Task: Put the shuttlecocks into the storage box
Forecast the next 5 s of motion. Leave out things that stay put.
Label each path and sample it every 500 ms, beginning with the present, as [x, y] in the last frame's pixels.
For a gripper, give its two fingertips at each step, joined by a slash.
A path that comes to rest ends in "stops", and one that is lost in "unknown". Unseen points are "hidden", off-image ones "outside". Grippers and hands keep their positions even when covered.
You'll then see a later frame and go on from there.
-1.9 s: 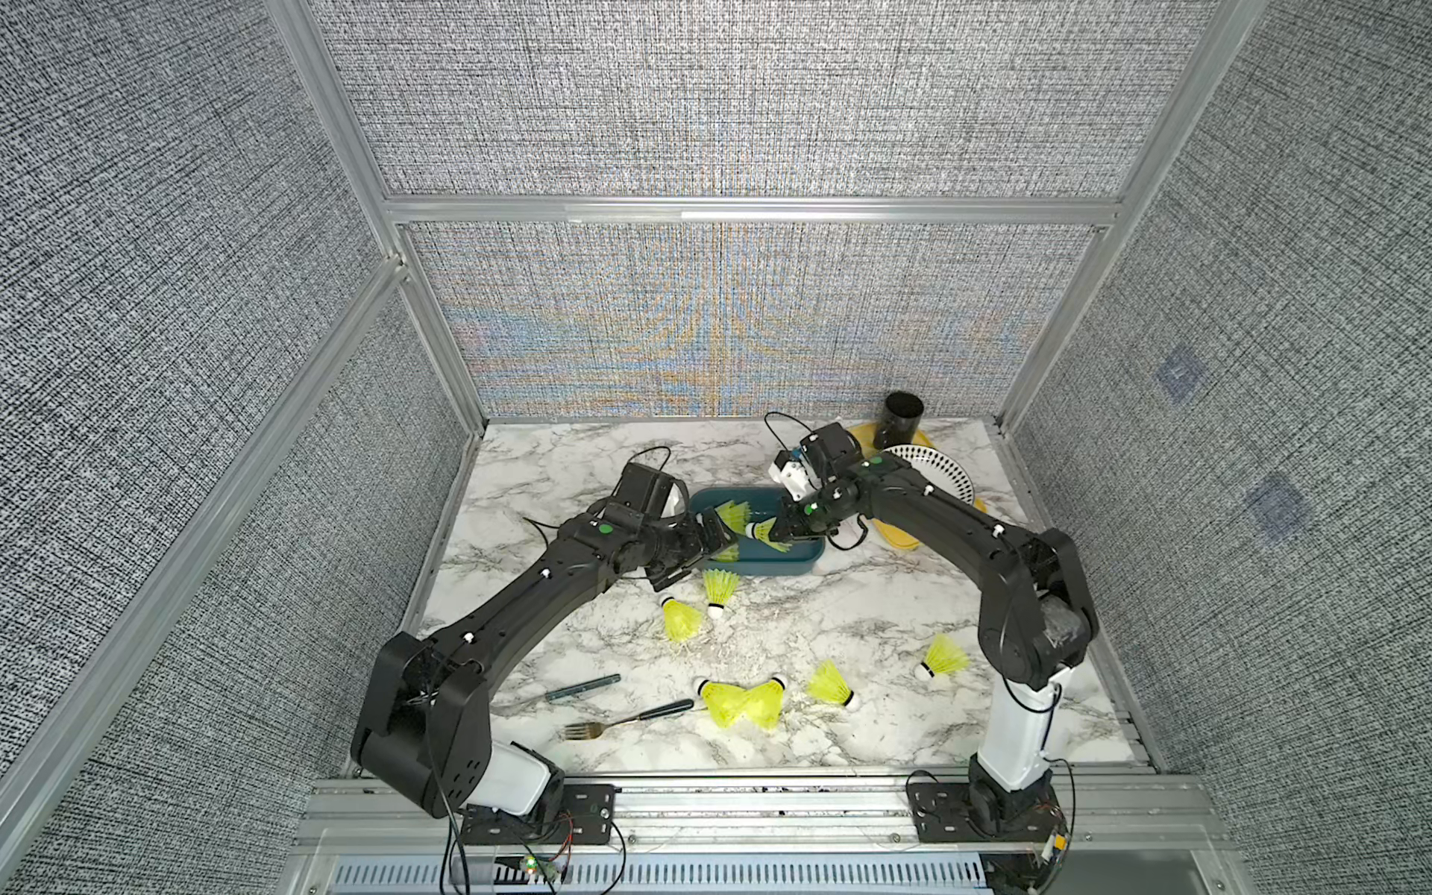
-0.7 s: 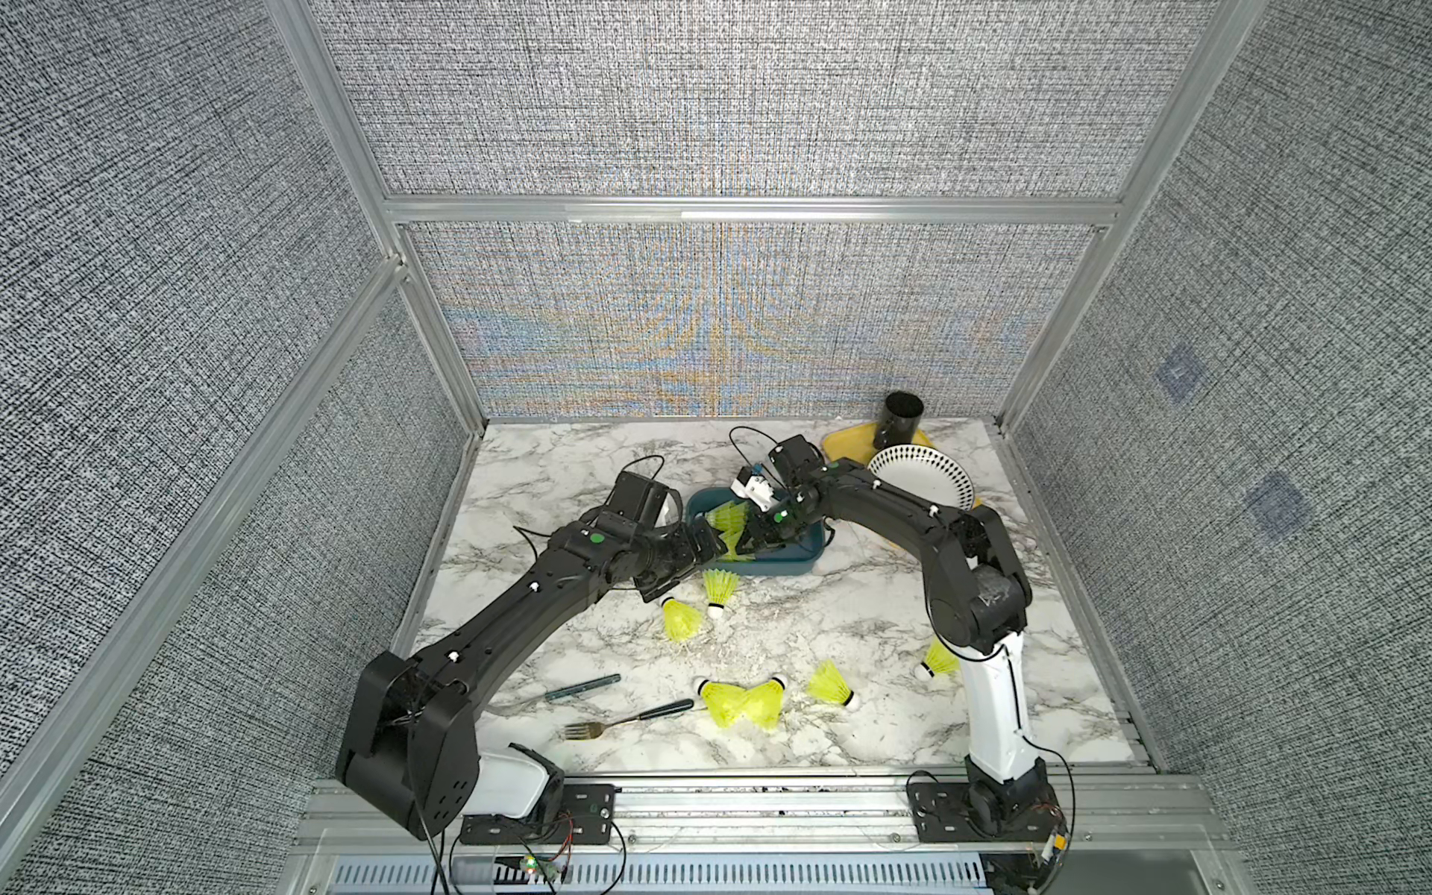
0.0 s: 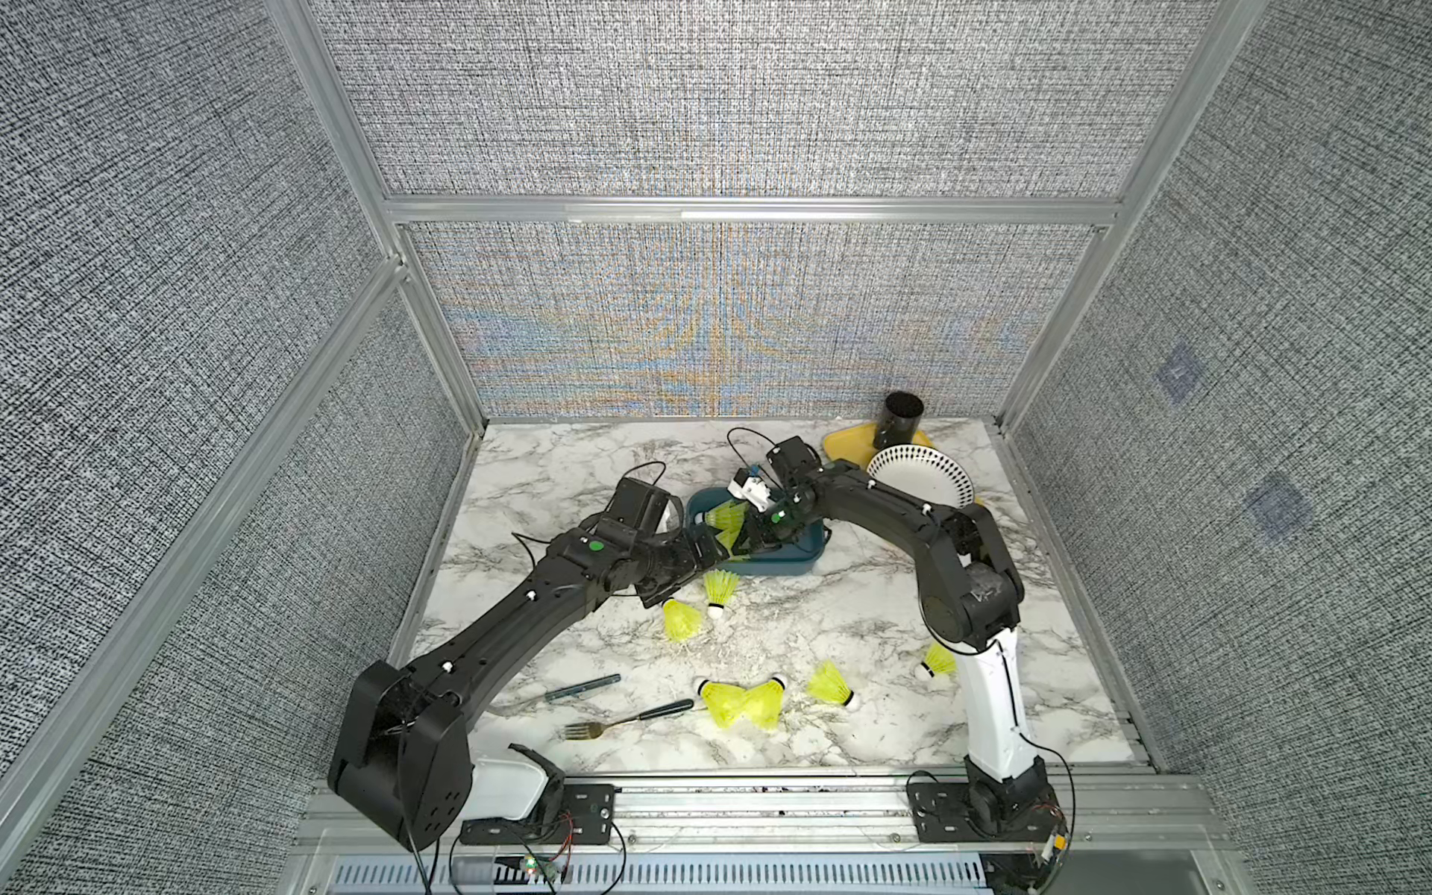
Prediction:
robot's left gripper: [681, 583]/[727, 554] [681, 584]/[727, 554] [681, 584]/[728, 555] [679, 590]/[725, 562] [677, 592]/[724, 564] [657, 614]/[707, 588] [641, 635]/[689, 609] [621, 663]/[669, 638] [611, 679]/[659, 654] stops
robot's right gripper: [733, 552]/[733, 552] [732, 552]/[732, 552] [730, 548]/[736, 548] [733, 543]/[746, 542] [739, 533]/[758, 532] [712, 595]/[730, 591] [682, 618]/[711, 620] [672, 616]/[697, 633] [656, 610]/[674, 631] [661, 608]/[673, 621] [672, 610]/[679, 620]

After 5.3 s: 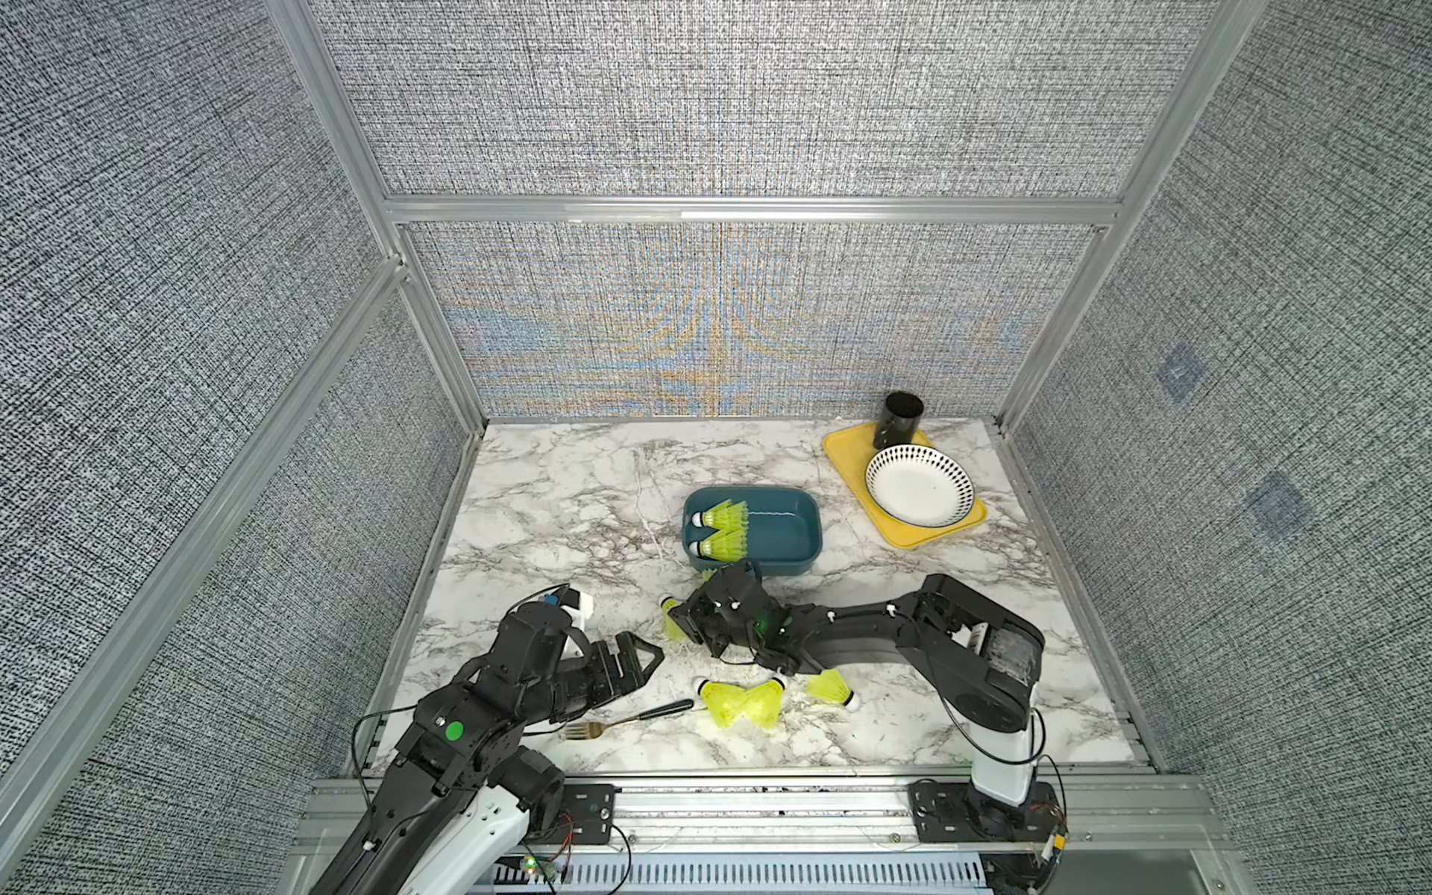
yellow shuttlecock: [680, 618] [660, 604] [673, 550] [741, 519] [776, 506] [775, 513] [761, 516] [748, 515] [739, 515] stops
robot's left gripper: [614, 679]/[662, 654] [619, 672]/[666, 647] [638, 633]/[683, 606] [663, 589]/[707, 561] [695, 556]/[739, 529] [709, 543]/[753, 515] [708, 543]/[754, 516] [704, 548]/[750, 522] [701, 556]/[748, 530] stops
robot's right gripper: [671, 612]/[671, 612] [650, 597]/[650, 597] [668, 555]/[668, 555] [752, 517]/[752, 517] [773, 510]/[774, 510] [768, 517]/[768, 517] [758, 522]/[758, 522] [749, 520]/[749, 520] [740, 520]/[740, 520] [738, 522]/[740, 522] [742, 512]/[751, 511]

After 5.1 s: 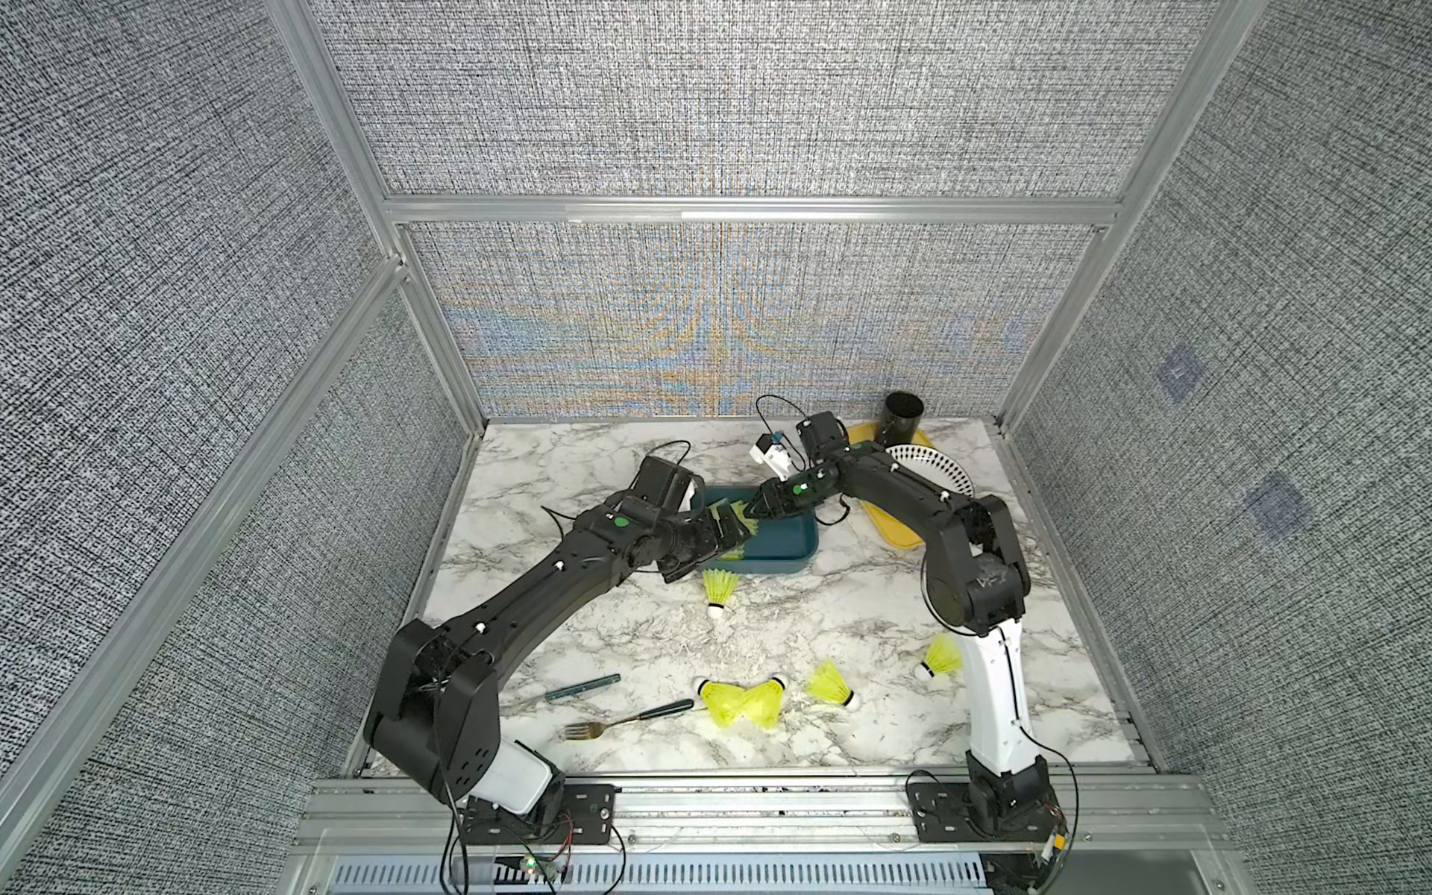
yellow shuttlecock: [720, 700] [720, 700] [720, 700] [720, 700] [720, 700] [720, 700] [720, 700] [716, 693] [705, 660] [720, 602] [757, 560]
robot's left gripper: [701, 560]/[749, 535] [700, 561]/[748, 536] [697, 566]/[744, 540] [683, 578]/[731, 553] [668, 608]/[717, 585] [654, 655]/[705, 633] [650, 694]/[699, 675] [644, 714]/[694, 694] [644, 707]/[694, 687] [657, 667]/[705, 643] [680, 622]/[726, 597]
robot's right gripper: [745, 514]/[754, 512] [752, 507]/[762, 506] [759, 494]/[775, 492] [752, 538]/[775, 531] [736, 626]/[759, 620] [726, 699]/[751, 707] [709, 701]/[731, 714] [701, 692]/[712, 699] [690, 661]/[690, 662] [713, 601]/[713, 601] [762, 564]/[762, 564]

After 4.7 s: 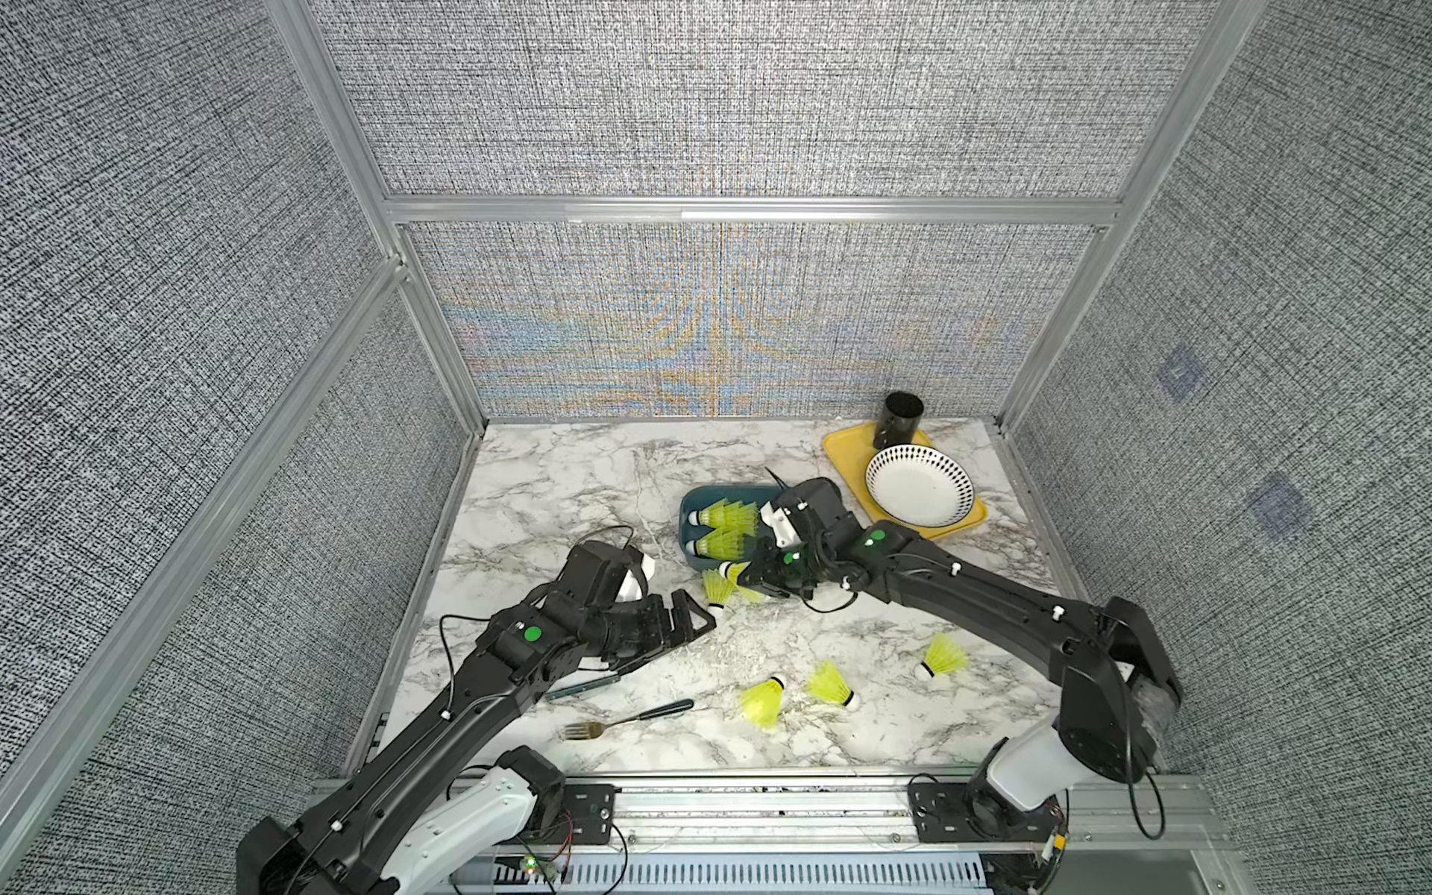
yellow shuttlecock: [743, 575] [766, 550] [774, 539] [762, 541] [750, 541] [744, 541] stops
robot's left gripper: [667, 647]/[714, 623] [687, 610]/[732, 584] [695, 588]/[741, 560] [695, 584]/[741, 555] [699, 580]/[745, 553] [701, 579]/[748, 552] [702, 580]/[749, 553] [701, 581]/[748, 553] [698, 585]/[745, 558] [695, 590]/[742, 563] [683, 601]/[731, 575]
robot's right gripper: [738, 581]/[739, 581] [775, 553]/[775, 553] [771, 543]/[771, 543] [758, 548]/[758, 548] [749, 544]/[749, 544] [740, 546]/[740, 546] [739, 547]/[739, 547] [739, 544]/[745, 545] [747, 542]/[755, 542] [749, 533]/[760, 532] [735, 542]/[748, 539]

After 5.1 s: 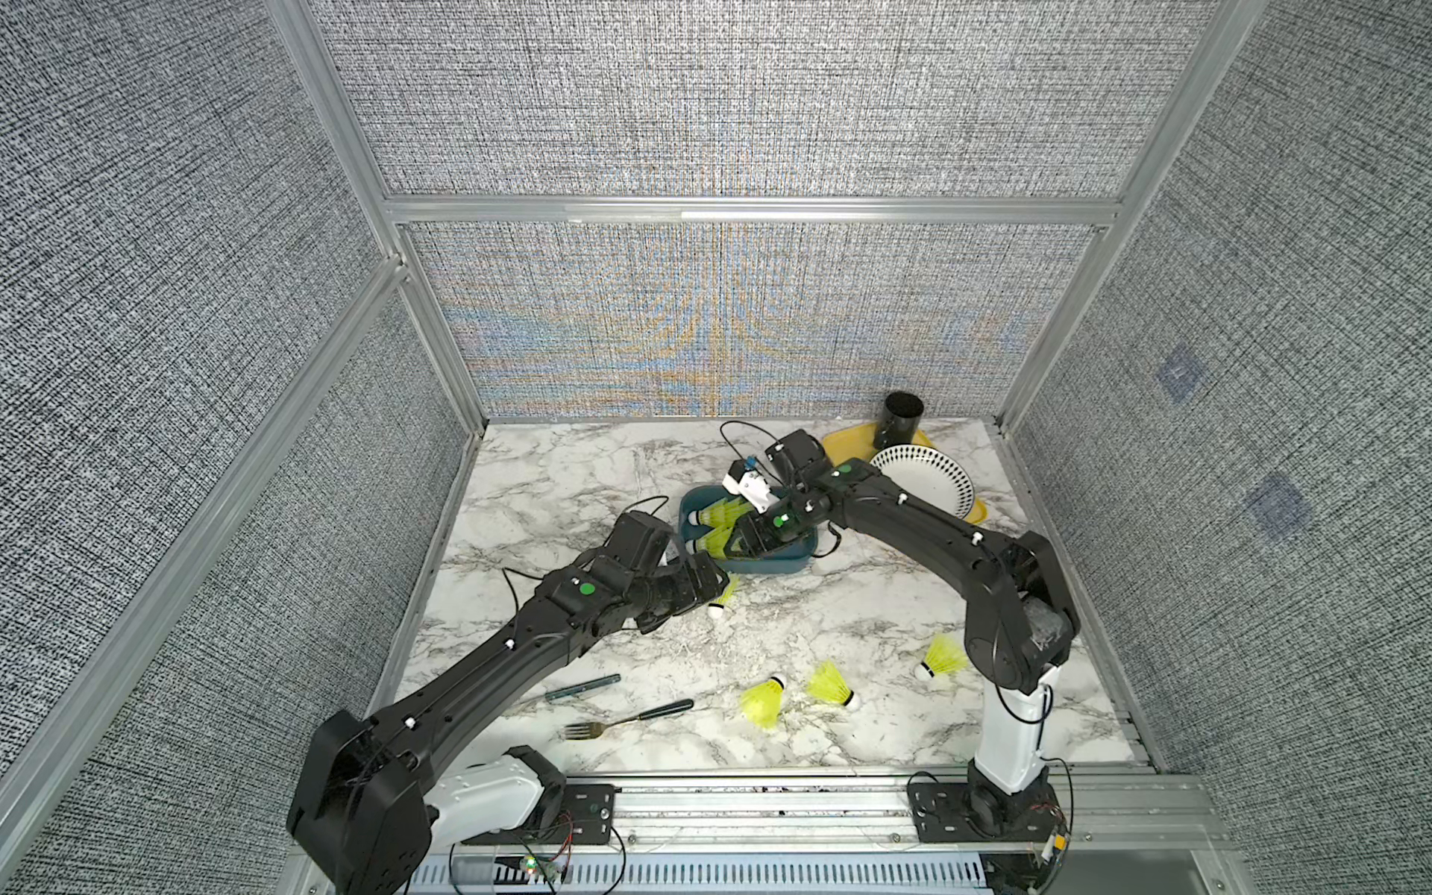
yellow shuttlecock: [718, 591] [718, 591] [718, 591] [718, 591] [716, 595] [720, 604] [723, 604] [729, 591] [765, 542] [790, 511] [789, 511]
robot's left gripper: [678, 605]/[727, 579] [650, 623]/[700, 597] [648, 622]/[699, 596] [647, 628]/[697, 602] [647, 627]/[697, 601] [648, 627]/[698, 601] [651, 632]/[701, 606] [661, 619]/[710, 593] [679, 595]/[728, 570] [700, 570]/[748, 546] [713, 551]/[759, 525]
robot's right gripper: [726, 552]/[740, 547] [701, 579]/[717, 569] [705, 580]/[722, 568] [705, 582]/[725, 564] [710, 591]/[723, 579] [725, 601]/[734, 596] [726, 601]/[726, 601] [729, 587]/[729, 587] [769, 537]/[769, 537] [788, 499]/[788, 499] [785, 505]/[786, 505]

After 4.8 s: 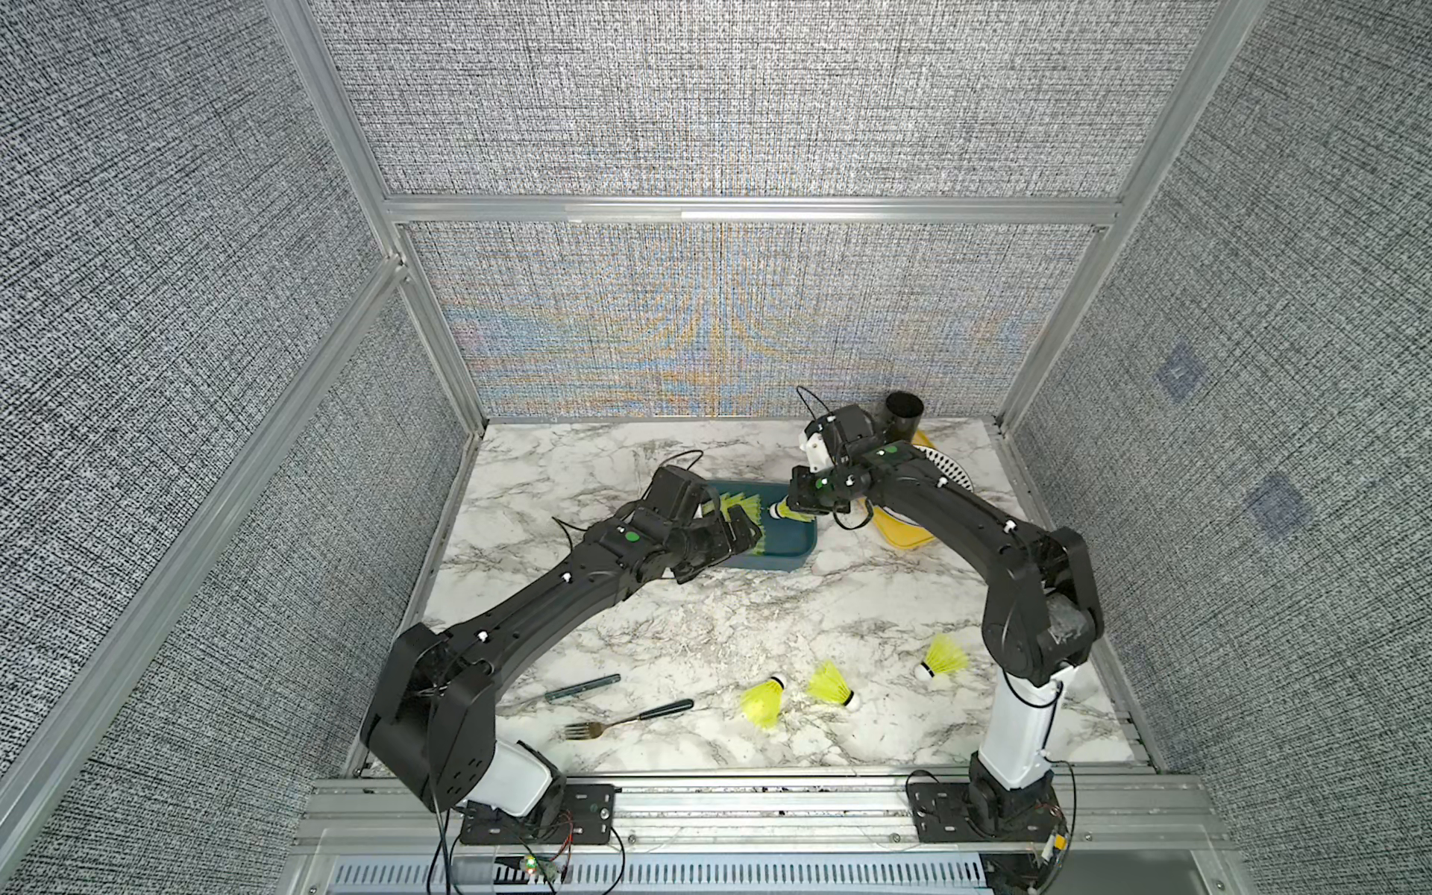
yellow shuttlecock: [794, 510] [781, 512] [771, 512] [761, 512] stops
robot's left gripper: [712, 557]/[759, 532] [710, 548]/[755, 521] [707, 549]/[753, 522] [704, 553]/[750, 527] [716, 531]/[762, 505] [722, 531]/[768, 505] [720, 535]/[766, 509] [717, 543]/[763, 518] [713, 548]/[759, 523] [692, 574]/[740, 550] [663, 611]/[712, 587]
robot's right gripper: [788, 502]/[788, 502] [778, 506]/[778, 506] [770, 505]/[771, 505] [760, 505]/[761, 505] [757, 505]/[757, 505] [754, 501]/[755, 501] [757, 496]/[763, 500] [766, 496]/[775, 502] [772, 492]/[784, 497] [765, 542]/[780, 541] [736, 652]/[750, 642]

